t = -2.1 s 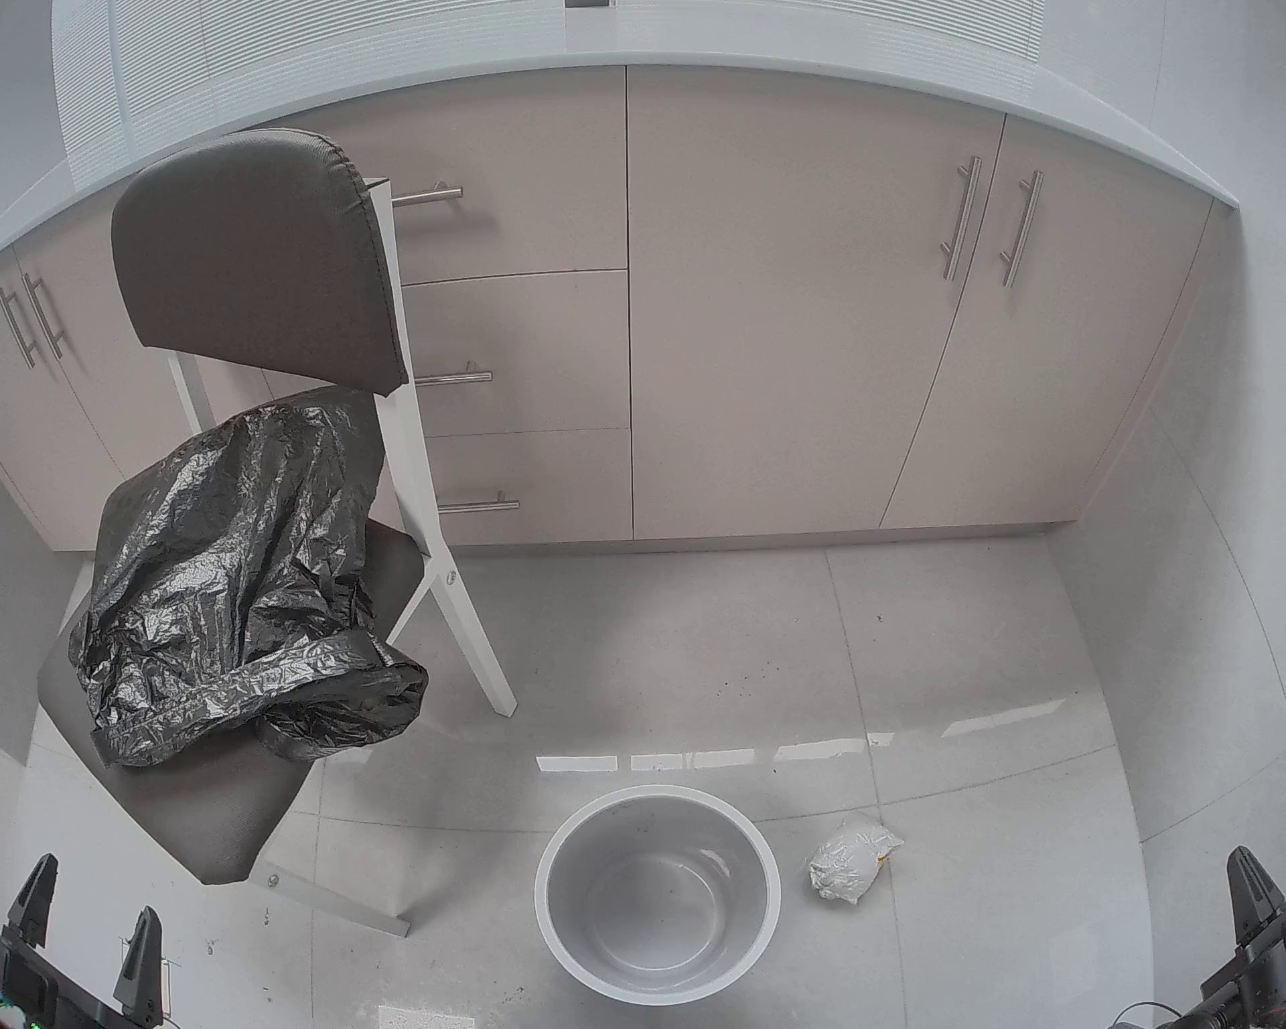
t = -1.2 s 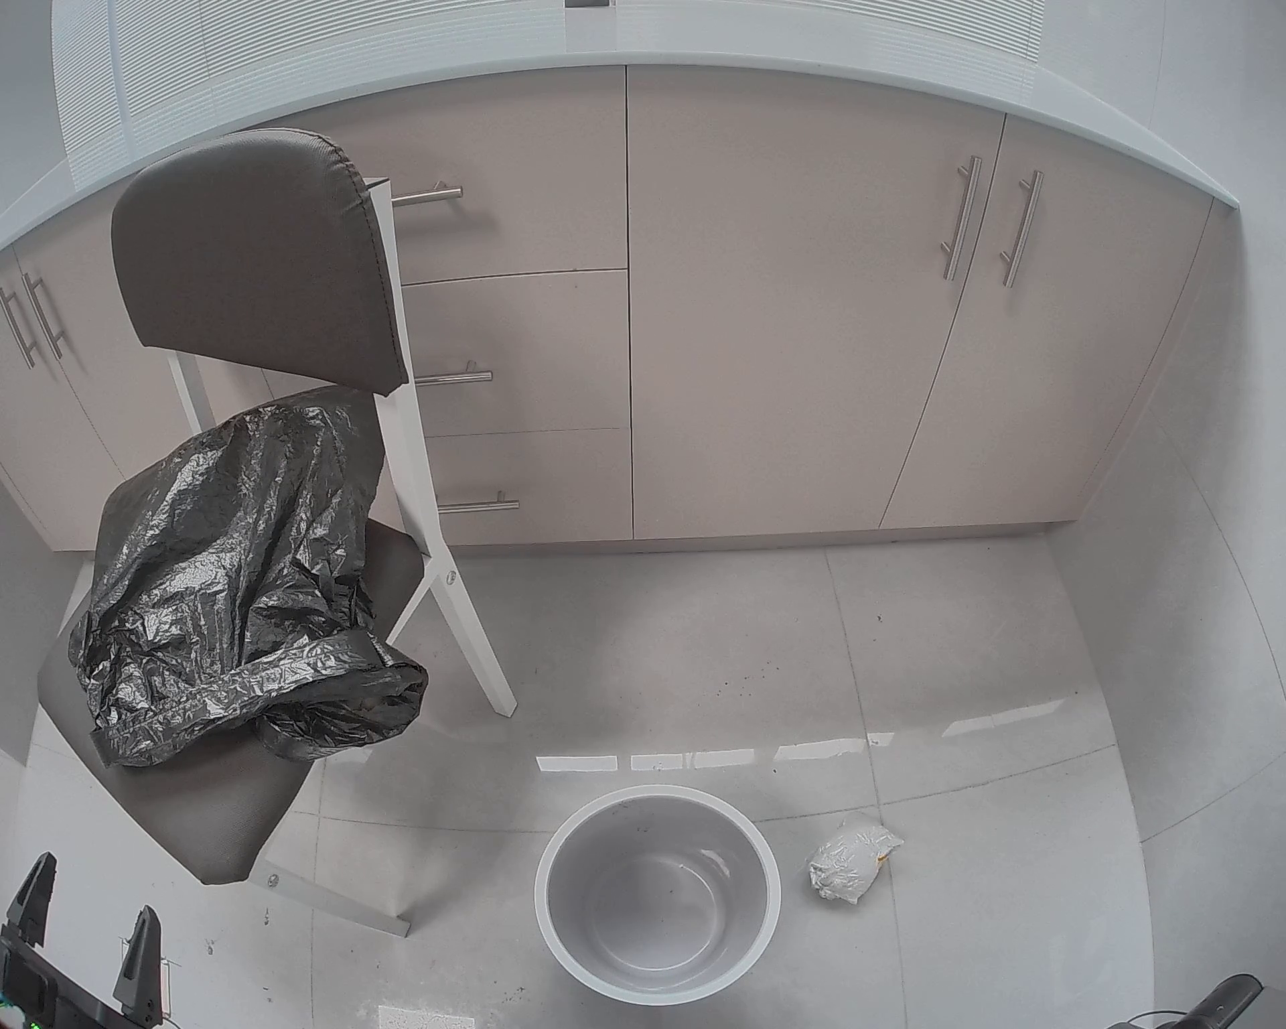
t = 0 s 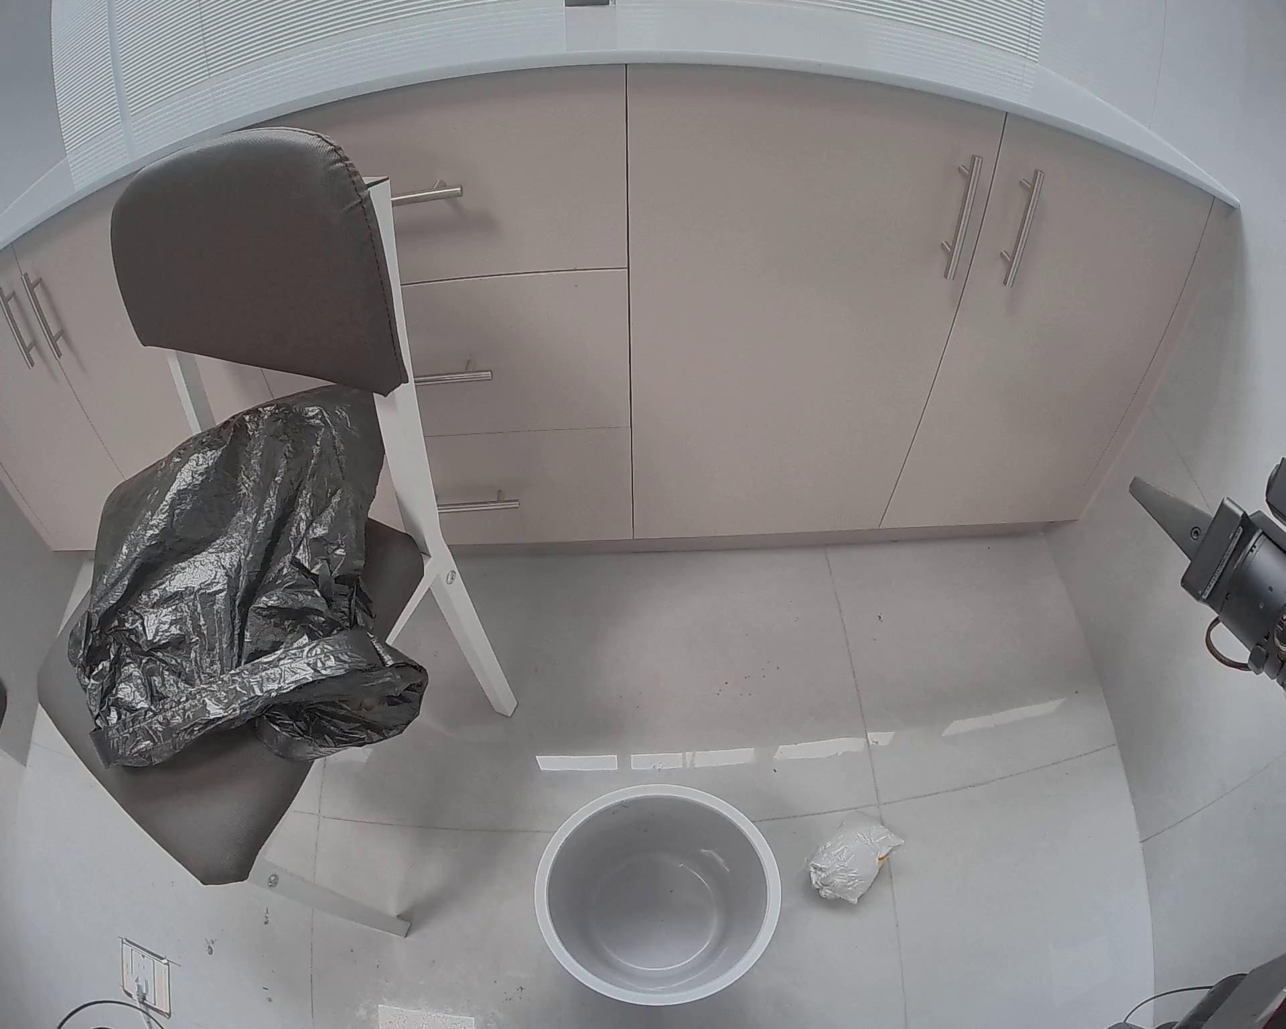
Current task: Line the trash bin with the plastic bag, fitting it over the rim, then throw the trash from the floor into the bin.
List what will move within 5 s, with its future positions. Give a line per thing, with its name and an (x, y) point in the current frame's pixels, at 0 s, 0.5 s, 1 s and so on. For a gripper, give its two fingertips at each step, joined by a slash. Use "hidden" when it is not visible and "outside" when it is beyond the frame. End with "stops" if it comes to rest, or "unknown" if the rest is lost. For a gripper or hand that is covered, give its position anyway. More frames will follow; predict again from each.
black plastic bag: (245, 587) (245, 587) (245, 587) (245, 587) (245, 587) (247, 586) (265, 590) (351, 626) (436, 647) (487, 645) (491, 634)
robot's left gripper: outside/(1, 678) (111, 566)/(208, 619) (150, 662)/(237, 736) (164, 659)/(246, 740) (171, 642)/(251, 716) (203, 677)/(213, 686) (240, 647)/(244, 649) (319, 560)/(322, 557) (513, 430)/(516, 422) (567, 451)/(570, 443) (552, 429)/(555, 421)
robot's right gripper: (1138, 478)/(1140, 480) (1138, 479)/(1140, 480) (1118, 499)/(1120, 500) (1114, 504)/(1116, 505) (1114, 504)/(1117, 505) (1115, 502)/(1117, 503) (1114, 503)/(1116, 505) (1068, 529)/(1070, 530) (845, 702)/(849, 701) (721, 835)/(815, 781) (699, 699)/(792, 673)

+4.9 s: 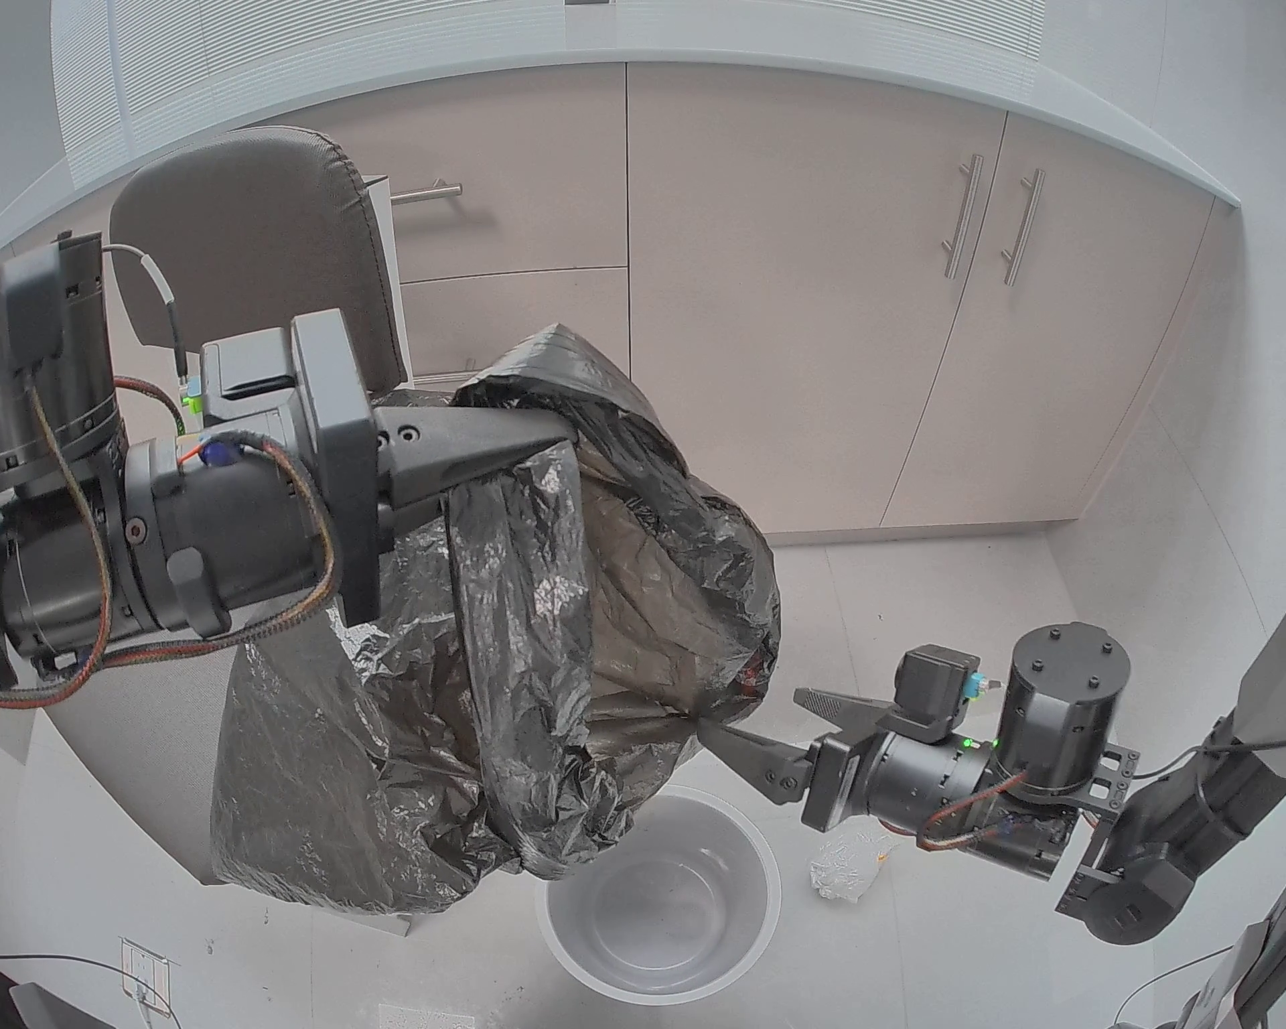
black plastic bag: (492, 635) (488, 631) (559, 657) (629, 682) (689, 700) (746, 716) (748, 703) (732, 687) (692, 695) (660, 730) (632, 791)
robot's left gripper: (557, 435)/(560, 427) (545, 427)/(548, 419) (559, 453)/(562, 445) (623, 510)/(626, 503) (691, 627)/(695, 624) (671, 664)/(675, 662) (658, 640)/(662, 638) (633, 603)/(637, 601) (608, 607)/(612, 605) (556, 641)/(560, 639) (512, 714)/(515, 713)
robot's right gripper: (705, 722)/(798, 691) (688, 657)/(779, 643) (755, 642)/(759, 641) (839, 622)/(844, 620) (958, 640)/(960, 634) (841, 713)/(845, 707) (807, 722)/(811, 717) (814, 720)/(818, 714) (757, 752)/(761, 747) (649, 828)/(653, 824) (623, 910)/(627, 907)

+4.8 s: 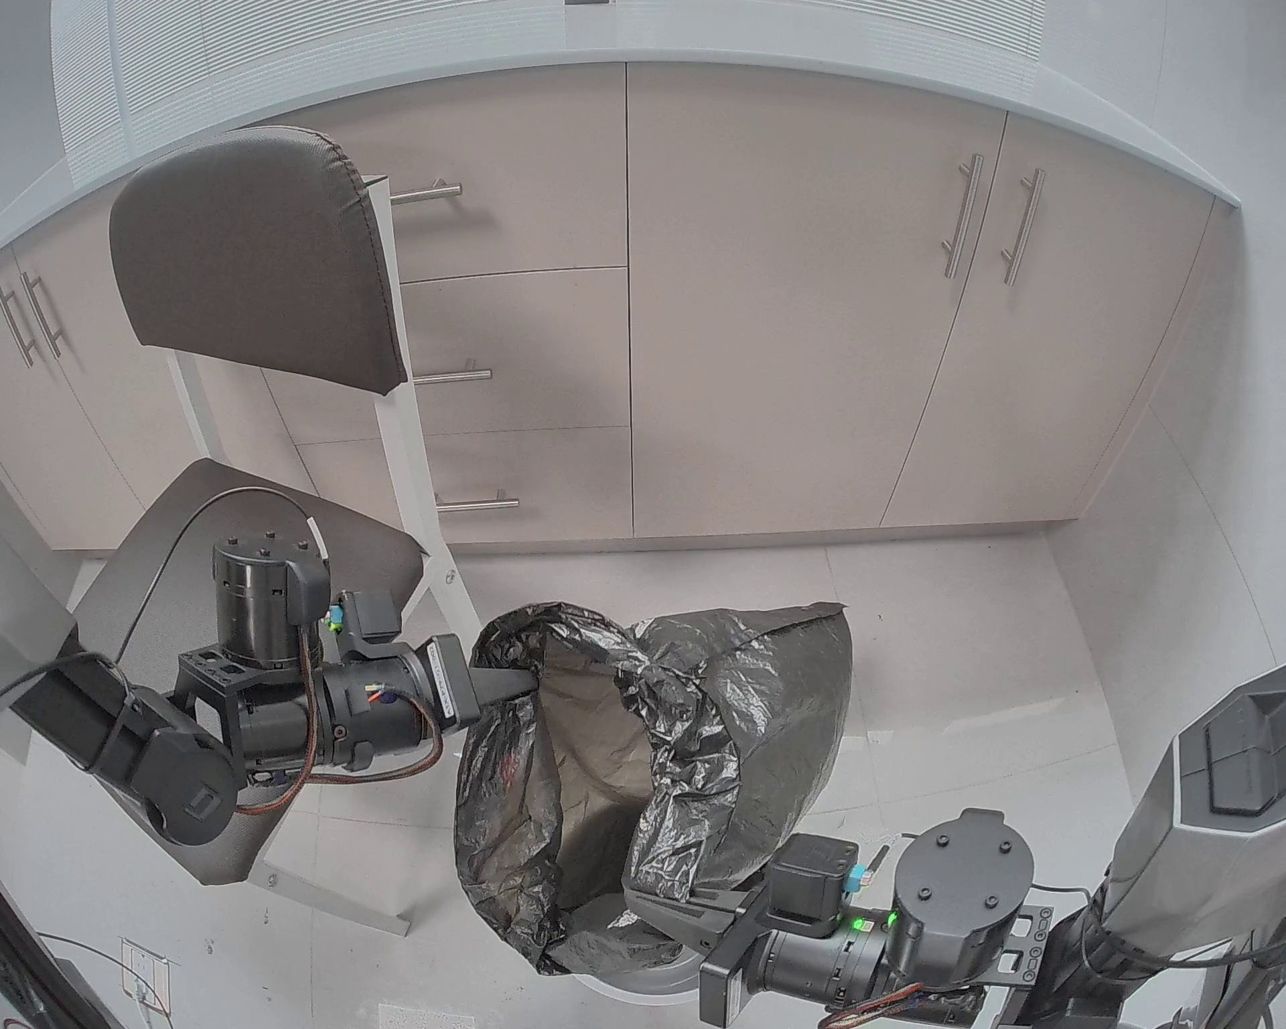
black plastic bag: (637, 774) (625, 816) (625, 842) (627, 851) (629, 859) stops
robot's left gripper: (528, 681)/(532, 679) (490, 726)/(493, 726) (487, 780)/(490, 780) (480, 798)/(483, 798) (481, 827)/(484, 827) (482, 832)/(485, 832) (483, 831)/(486, 831) (484, 832)/(487, 832) (486, 838)/(489, 838) stops
robot's right gripper: (629, 889)/(633, 885) (626, 930)/(630, 927) (621, 951)/(626, 948) (623, 996)/(627, 993) outside/(673, 983) outside/(677, 969) (585, 980)/(686, 901) (733, 712)/(830, 679) (709, 688)/(797, 662) (697, 710)/(777, 695) (711, 738)/(789, 723)

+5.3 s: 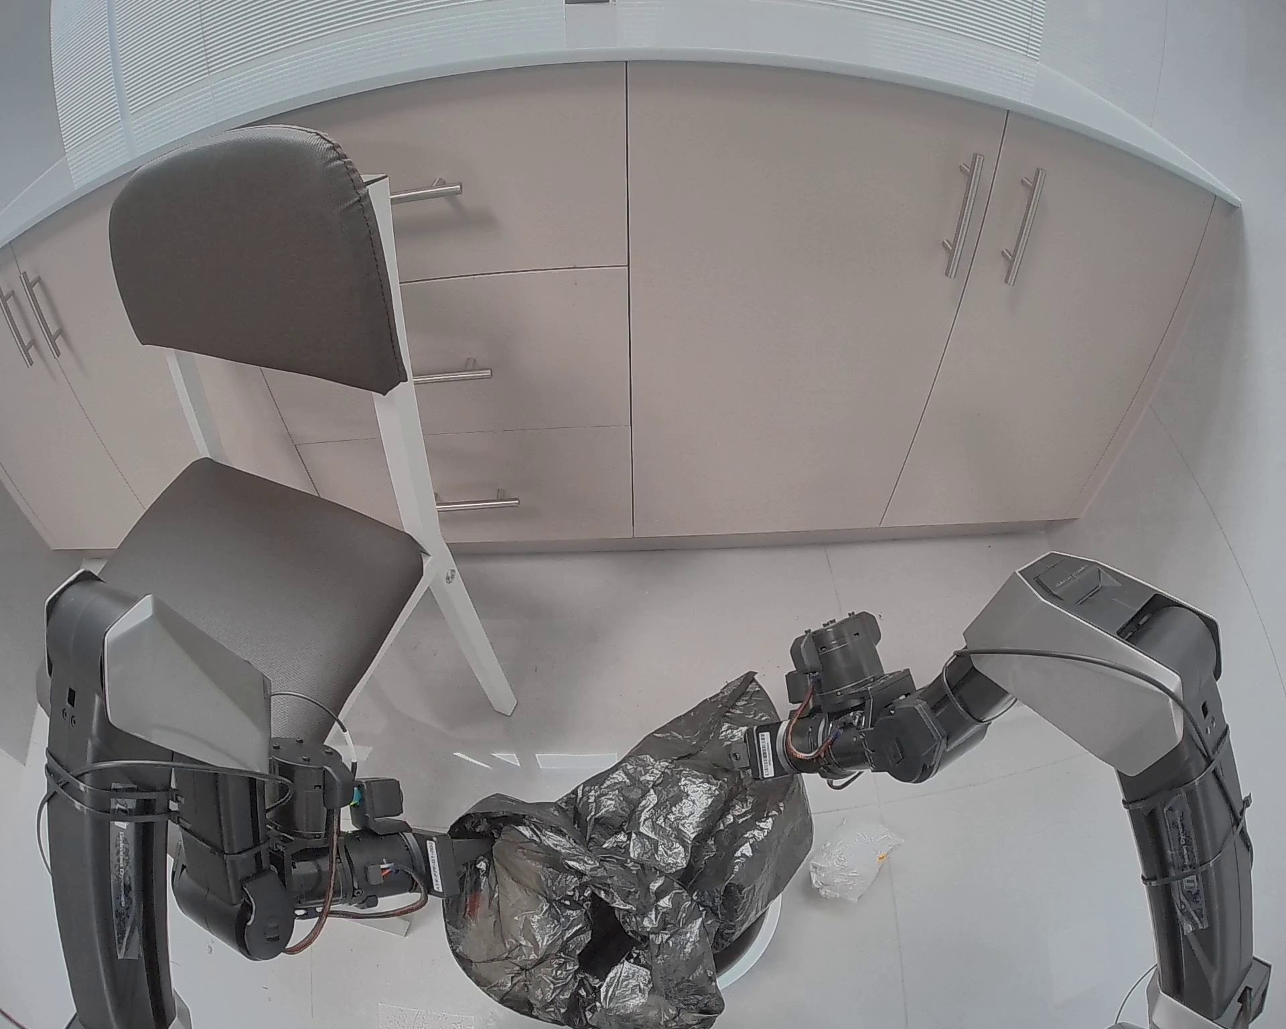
black plastic bag: (629, 866) (627, 866) (622, 869) (602, 887) (597, 893) (597, 896) stops
robot's right gripper: (719, 751)/(797, 736) (754, 745)/(758, 744) (741, 755)/(745, 754) (635, 826)/(639, 825) (650, 838)/(653, 836) (623, 869)/(701, 828) (616, 867)/(706, 826) (676, 789)/(767, 754) (665, 806)/(748, 774) (680, 851)/(763, 814) (693, 852)/(779, 817)

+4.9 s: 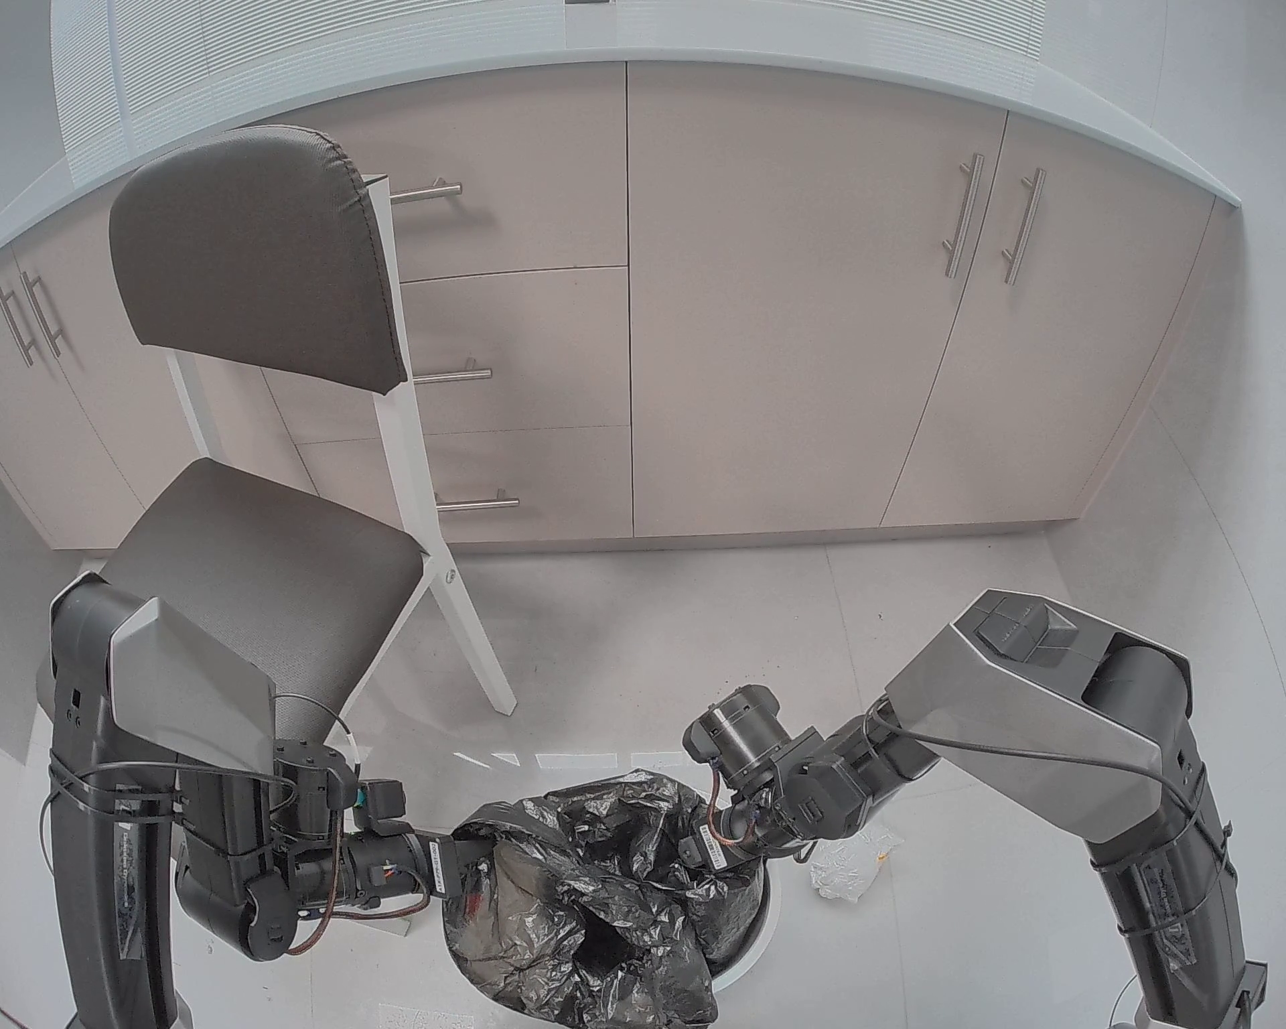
black plastic bag: (605, 902) (605, 898) (605, 898) (605, 898) (605, 898) (607, 896) (621, 892) (624, 891) stops
robot's left gripper: (487, 845)/(490, 845) (487, 845)/(490, 845) (487, 845)/(490, 845) (487, 845)/(490, 845) (487, 845)/(491, 846) (498, 839)/(501, 839) (545, 817)/(549, 816) (561, 810)/(564, 810) stops
robot's right gripper: (687, 849)/(773, 814) (659, 810)/(750, 780) (695, 894)/(788, 855) (696, 865)/(784, 832) (704, 875)/(789, 841) (661, 879)/(755, 834) (602, 913)/(698, 857) (610, 944)/(699, 889) (615, 935)/(704, 885) (642, 908)/(694, 881) (681, 891)/(684, 889)

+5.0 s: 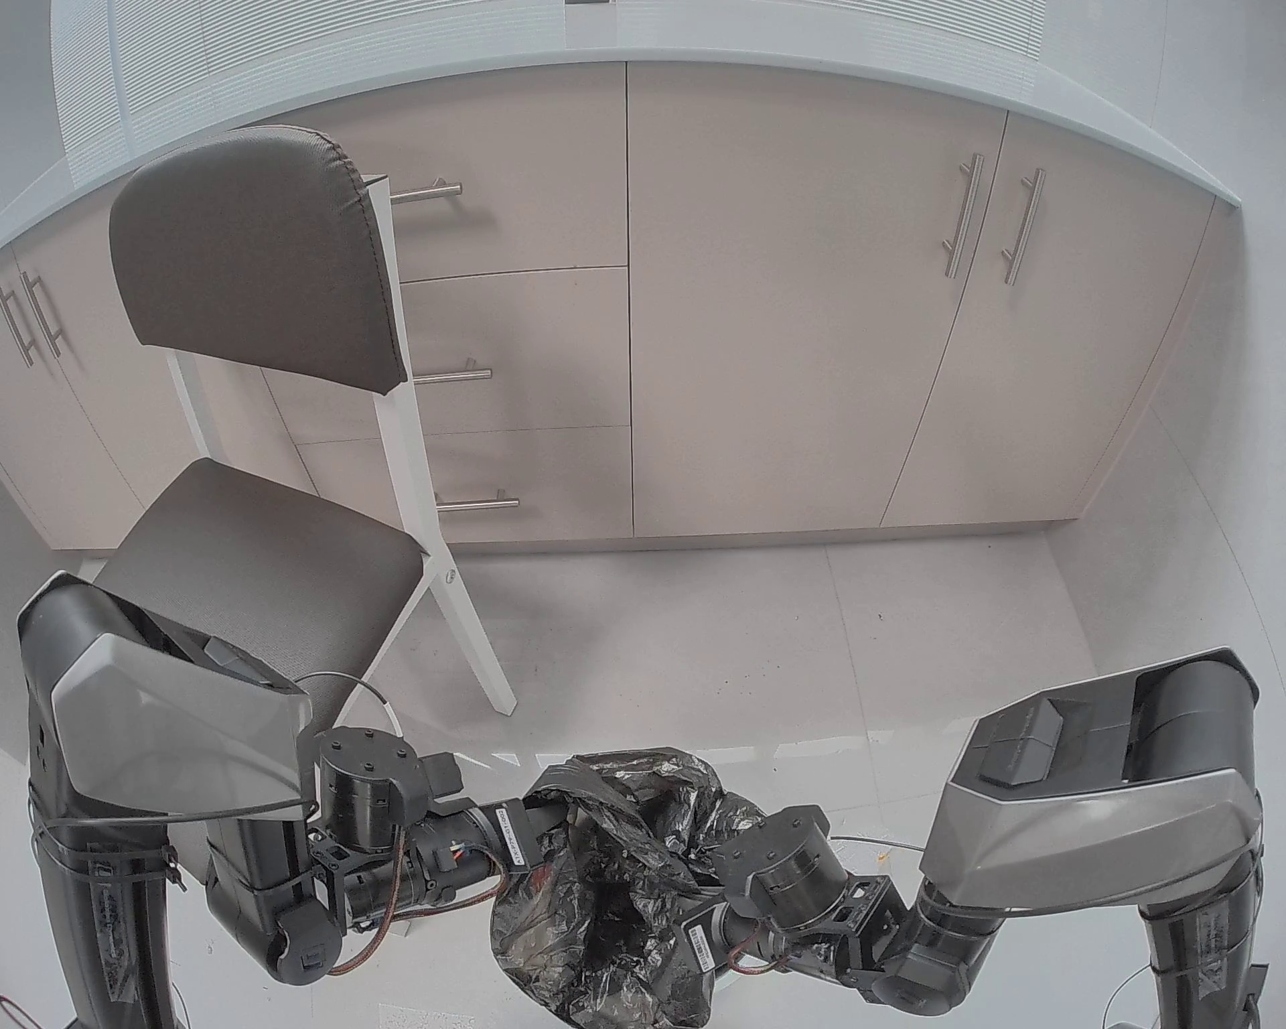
black plastic bag: (631, 888) (635, 882) (631, 882) (631, 874) (629, 872) (630, 872) (630, 872) (631, 872) (629, 871) (640, 875) (656, 880)
robot's left gripper: (559, 810)/(562, 809) (559, 786)/(562, 786) (559, 789)/(562, 788) (557, 776)/(560, 775) (557, 773)/(560, 773) (557, 772)/(560, 771) (556, 772)/(560, 771) (556, 772)/(560, 771) (556, 772)/(560, 771) (557, 773)/(560, 772) (567, 782)/(571, 782)
robot's right gripper: (681, 891)/(684, 889) (782, 849)/(786, 847) (710, 873)/(722, 865) (631, 932)/(717, 864) (603, 914)/(685, 854) (602, 921)/(684, 861) (605, 962)/(685, 894) (599, 934)/(680, 873) (658, 888)/(662, 885) (724, 863)/(728, 860) (771, 870)/(775, 868)

